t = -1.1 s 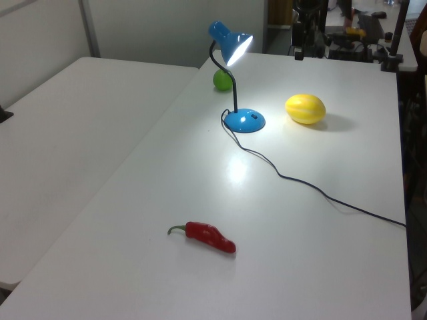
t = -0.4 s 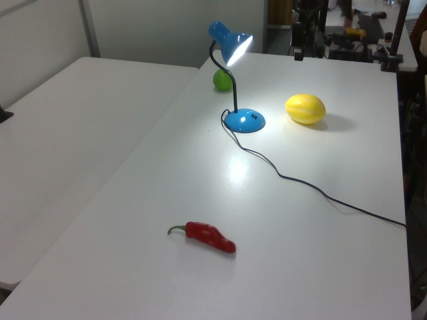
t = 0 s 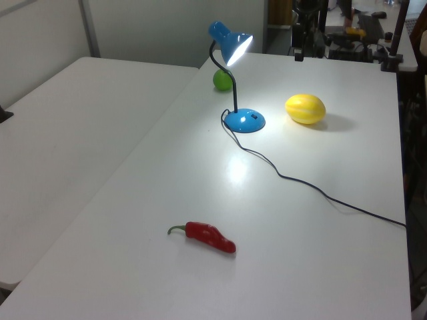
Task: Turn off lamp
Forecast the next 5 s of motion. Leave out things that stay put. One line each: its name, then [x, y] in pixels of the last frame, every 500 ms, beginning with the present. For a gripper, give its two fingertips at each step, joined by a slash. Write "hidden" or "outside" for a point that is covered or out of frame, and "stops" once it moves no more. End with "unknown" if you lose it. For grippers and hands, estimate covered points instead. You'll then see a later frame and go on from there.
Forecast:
gripper: [308, 47]/[299, 60] [304, 57]/[302, 60] [301, 56]/[301, 56] [283, 79]/[283, 79] [278, 105]/[278, 105] [266, 113]/[266, 113] [258, 112]/[258, 112] [256, 113]/[256, 113] [256, 114]/[256, 114] [257, 115]/[257, 115] [261, 119]/[261, 119]

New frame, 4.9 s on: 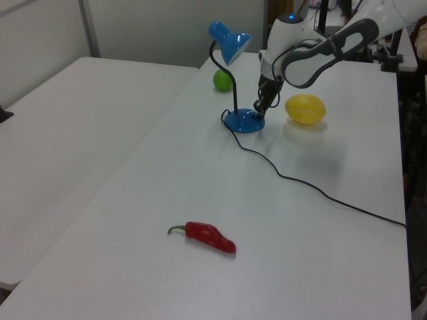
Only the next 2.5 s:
gripper: [260, 118]/[260, 118] [265, 120]/[265, 120] [275, 105]/[275, 105] [294, 73]/[294, 73] [304, 51]/[304, 52] [310, 47]/[303, 58]

